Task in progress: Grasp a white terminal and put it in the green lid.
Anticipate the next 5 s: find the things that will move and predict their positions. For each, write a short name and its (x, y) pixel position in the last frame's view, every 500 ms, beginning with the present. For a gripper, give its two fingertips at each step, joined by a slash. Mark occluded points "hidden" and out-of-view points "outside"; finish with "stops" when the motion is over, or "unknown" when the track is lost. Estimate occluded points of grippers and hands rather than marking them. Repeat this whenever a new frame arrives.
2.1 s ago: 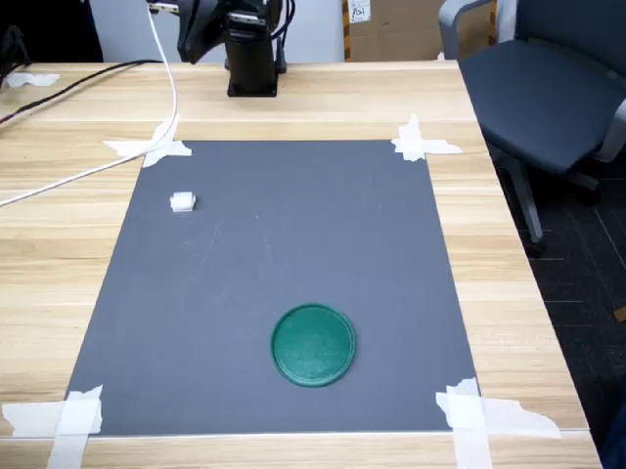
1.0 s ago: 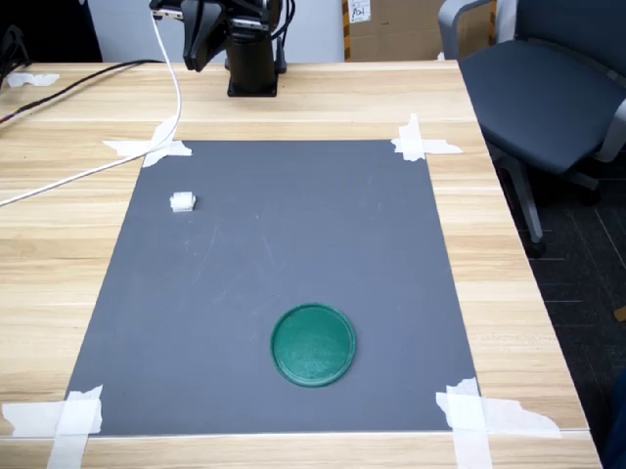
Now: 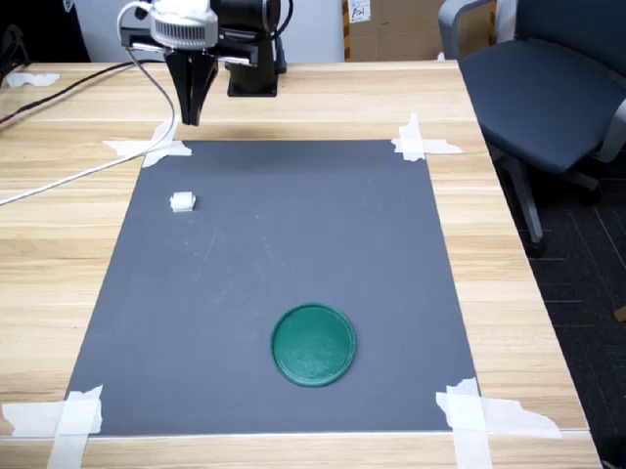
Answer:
gripper: (196, 129)/(196, 129) (190, 118)/(190, 118) (192, 111)/(176, 114) (194, 125)/(149, 132) (180, 150)/(137, 159) (185, 160)/(145, 174) (182, 162)/(144, 177) (198, 174)/(162, 192) (198, 183)/(161, 201) (202, 190)/(166, 208) (198, 196)/(172, 208)

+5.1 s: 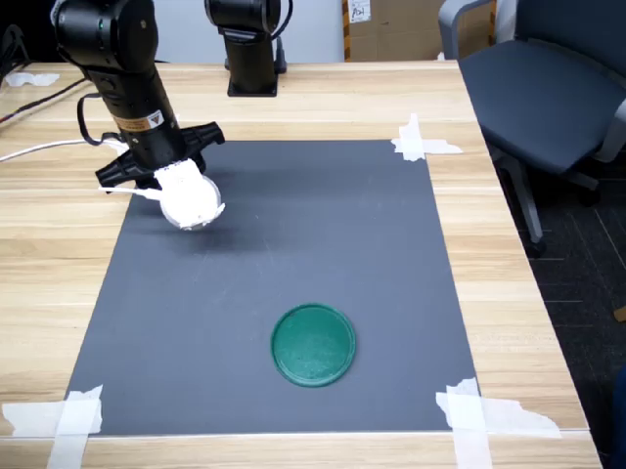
white terminal: hidden hidden (196, 199) (271, 244) (285, 281) (298, 318) (303, 333) stops
gripper: (198, 196)/(172, 208) (176, 188)/(145, 199) (206, 179)/(170, 195) (305, 257)/(277, 280) (311, 315)/(286, 338) (314, 314)/(286, 341) (327, 296)/(287, 328) (299, 224)/(297, 225) (268, 129)/(268, 129) (174, 33)/(174, 33) (206, 54)/(206, 54)

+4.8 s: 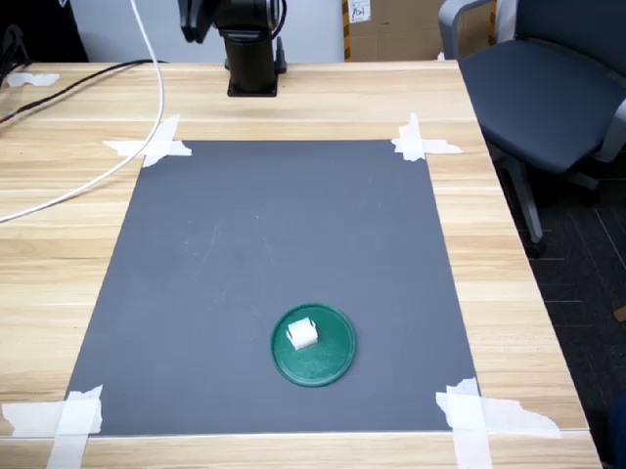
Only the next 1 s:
gripper: (197, 42)/(196, 42) (215, 60)/(215, 60) (223, 67)/(223, 67)

